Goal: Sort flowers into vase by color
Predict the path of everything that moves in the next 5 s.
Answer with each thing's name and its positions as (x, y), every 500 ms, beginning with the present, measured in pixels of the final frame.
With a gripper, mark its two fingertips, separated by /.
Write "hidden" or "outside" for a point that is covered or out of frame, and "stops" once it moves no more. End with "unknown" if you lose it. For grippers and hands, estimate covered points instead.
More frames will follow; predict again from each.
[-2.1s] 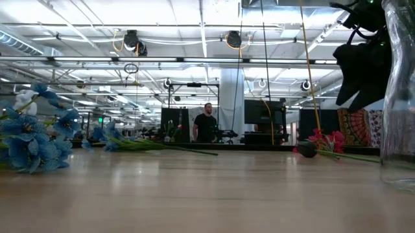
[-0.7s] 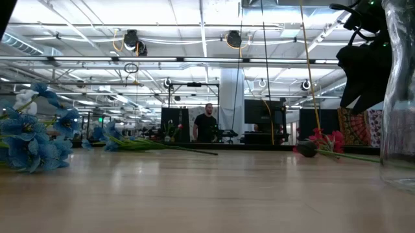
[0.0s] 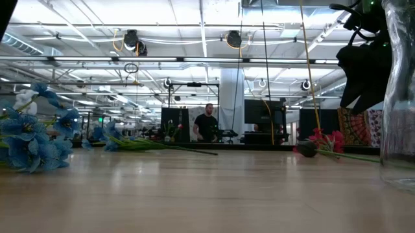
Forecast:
clear glass vase: (400, 97) (404, 99) (408, 100) stops

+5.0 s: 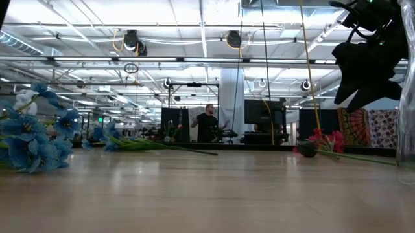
red flower sprig: (325, 143) (325, 143) (325, 143) (325, 143) (325, 143) (325, 143) (325, 143) (325, 143) (324, 143) (302, 114) (280, 84)
robot's left gripper: outside outside outside outside (165, 4)/outside (137, 77)/(140, 75) (130, 89)/(133, 86) (135, 85)/(137, 81) (135, 85)/(136, 81) (134, 85)/(136, 81) (131, 84)/(133, 79)
robot's right gripper: (336, 105)/(347, 113) (336, 105)/(347, 113) (336, 105)/(347, 113) (336, 105)/(347, 113) (336, 105)/(347, 113) (302, 95)/(313, 103) (309, 121)/(325, 122) (323, 139)/(341, 139) (317, 159)/(336, 159) (309, 147)/(310, 147) (287, 38)/(287, 38)

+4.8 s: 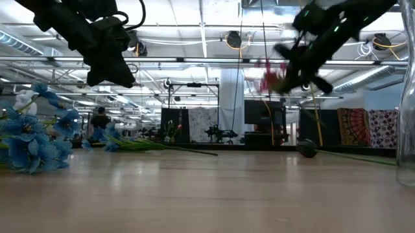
clear glass vase: (409, 104) (409, 104) (409, 104) (409, 104) (409, 104) (409, 104) (409, 104) hidden hidden hidden (412, 120)
red flower sprig: (280, 84) hidden (379, 13) (342, 40) (311, 11) (367, 8) hidden hidden hidden hidden hidden
robot's right gripper: (278, 90)/(279, 90) outside outside (365, 51)/(365, 51) (322, 8)/(322, 9) outside outside outside outside outside outside

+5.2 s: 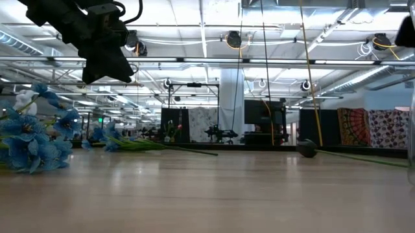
blue flower bunch: (35, 136) (35, 136) (35, 136) (35, 136) (35, 136) (35, 136) (81, 132) (127, 129) hidden hidden hidden
robot's left gripper: (130, 80)/(132, 75) (130, 81)/(133, 76) (128, 81)/(131, 76) (79, 71)/(80, 67) outside outside outside (78, 151)/(78, 151) (137, 69)/(137, 69) outside outside
robot's right gripper: outside (396, 79)/(400, 84) (398, 96)/(403, 98) (398, 96)/(402, 98) (392, 96)/(397, 98) (390, 98)/(395, 100) (390, 98)/(395, 100) (389, 97)/(393, 99) stops

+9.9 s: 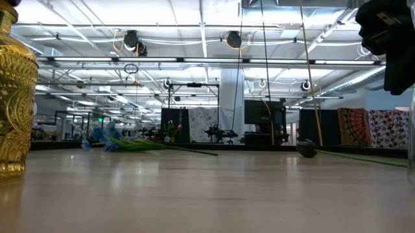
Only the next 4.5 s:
blue flower bunch: hidden (122, 2) (121, 2) (121, 3) (117, 3) (102, 4) (101, 5) (124, 5) (152, 5) (152, 5)
blue flower bunch: (130, 141) (130, 141) (130, 141) (130, 141) (130, 141) (130, 141) (130, 141) (135, 141) (142, 140) (142, 140)
yellow tulip: hidden hidden hidden hidden hidden hidden (45, 137) (135, 96) (227, 52) (248, 16)
robot's left gripper: outside (19, 53)/(10, 37) outside outside outside outside (13, 141)/(14, 141) (138, 109)/(138, 109) (223, 57)/(223, 57) (250, 16)/(250, 16)
robot's right gripper: (390, 91)/(394, 94) (382, 90)/(386, 93) (378, 90)/(382, 93) (378, 90)/(381, 93) (379, 90)/(381, 93) (379, 90)/(381, 93) (373, 89)/(375, 92) (371, 88)/(373, 91) (363, 86)/(366, 89) (368, 88)/(370, 90)

